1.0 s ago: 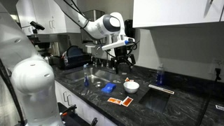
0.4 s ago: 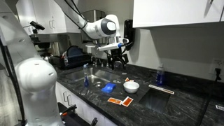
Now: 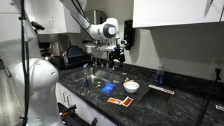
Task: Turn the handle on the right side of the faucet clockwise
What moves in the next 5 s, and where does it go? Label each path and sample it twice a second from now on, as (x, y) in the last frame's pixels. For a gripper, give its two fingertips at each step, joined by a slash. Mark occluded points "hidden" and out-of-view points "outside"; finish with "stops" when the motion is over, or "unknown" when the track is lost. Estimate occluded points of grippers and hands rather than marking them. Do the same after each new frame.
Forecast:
gripper: (122, 67)/(114, 65) (122, 64)/(116, 61) (122, 62)/(117, 59) (118, 64)/(116, 60) (113, 65)/(115, 61) (114, 65)/(118, 60) (114, 64)/(118, 60) (115, 64)/(118, 60) (118, 64)/(120, 60) (118, 66)/(121, 62) (119, 66)/(121, 64)

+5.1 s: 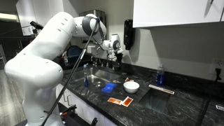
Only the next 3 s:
gripper: (120, 65)/(121, 63) (120, 64)/(120, 64) (119, 65)/(119, 64) (118, 65)/(119, 64) (117, 65)/(118, 64) (116, 65)/(117, 64) (105, 64)/(108, 64)

